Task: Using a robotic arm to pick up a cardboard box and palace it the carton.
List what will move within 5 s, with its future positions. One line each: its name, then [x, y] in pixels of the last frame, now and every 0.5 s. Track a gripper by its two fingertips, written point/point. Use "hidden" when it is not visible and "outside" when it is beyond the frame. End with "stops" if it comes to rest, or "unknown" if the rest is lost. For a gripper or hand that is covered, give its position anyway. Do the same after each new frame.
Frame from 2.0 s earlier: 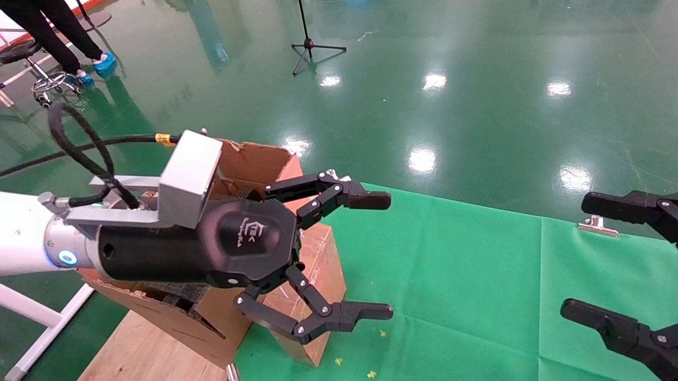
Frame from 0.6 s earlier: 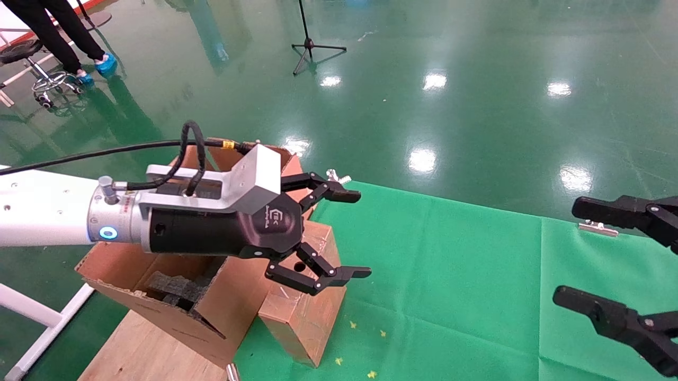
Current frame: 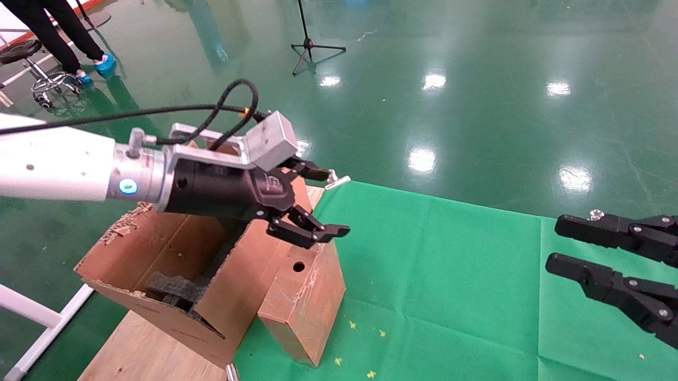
small taped cardboard box: [303, 293] [303, 293] [303, 293] [303, 293] [307, 296] [311, 299] [315, 303] [225, 198] [169, 153] [165, 198] [169, 217]
robot's left gripper: [336, 232]/[325, 185] [320, 252]/[301, 216] [317, 267]/[291, 236] [323, 289]/[295, 258] [323, 291]/[296, 260] [322, 288]/[300, 264] [315, 262]/[304, 249] [245, 142]/[238, 134] [160, 156]/[153, 150] [157, 178]/[150, 174] [149, 196]/[143, 192]
robot's right gripper: [654, 303]/[664, 257] [652, 283]/[655, 272] [653, 280]/[654, 275] [653, 280]/[654, 275] [653, 282]/[655, 273] [653, 300]/[663, 259] [664, 328]/outside [676, 345]/outside stops

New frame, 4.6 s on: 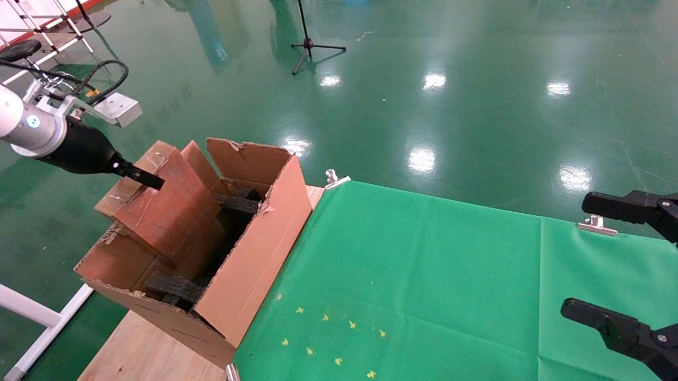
small taped cardboard box: [164, 206] [170, 220] [176, 233] [181, 247] [186, 254] [188, 256] [195, 260] [206, 267] stops
robot's left gripper: [155, 180]/[148, 176] [151, 201]/[145, 198] [162, 224]/[157, 221] [173, 227]/[168, 224] [180, 237]/[175, 234] [181, 236]/[174, 232] [188, 231]/[171, 222] [215, 174]/[191, 160] [228, 150]/[200, 129] [269, 170]/[245, 145] [322, 200]/[304, 167]

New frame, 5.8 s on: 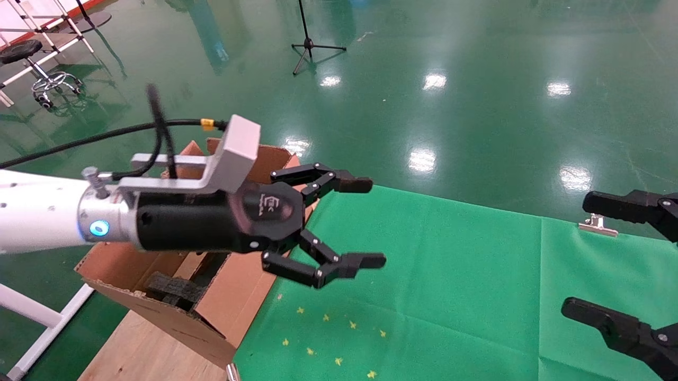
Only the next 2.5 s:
robot's left gripper: [371, 266]/[366, 200] [371, 326]/[378, 226] [371, 325]/[378, 226] [372, 319]/[377, 223] stops

